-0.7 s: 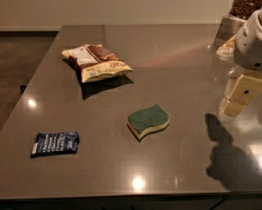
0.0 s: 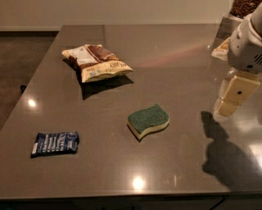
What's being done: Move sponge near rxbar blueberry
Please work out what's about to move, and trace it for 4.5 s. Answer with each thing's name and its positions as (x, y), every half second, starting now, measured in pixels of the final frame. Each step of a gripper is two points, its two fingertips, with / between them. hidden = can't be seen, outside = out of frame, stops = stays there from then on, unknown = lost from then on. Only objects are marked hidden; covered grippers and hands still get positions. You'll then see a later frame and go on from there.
green and yellow sponge: (148, 121) (148, 121) (148, 121) (148, 121) (147, 121) (141, 120) (124, 118) (109, 119) (97, 124) (89, 127)
robot gripper: (219, 119)/(213, 55) (203, 126)/(200, 65) (185, 130)/(183, 72) (167, 132)/(166, 79) (157, 130)/(156, 92) (146, 125)/(146, 101) (130, 123)/(129, 98) (116, 123)/(114, 98) (104, 127)/(103, 102) (96, 130)/(95, 105)

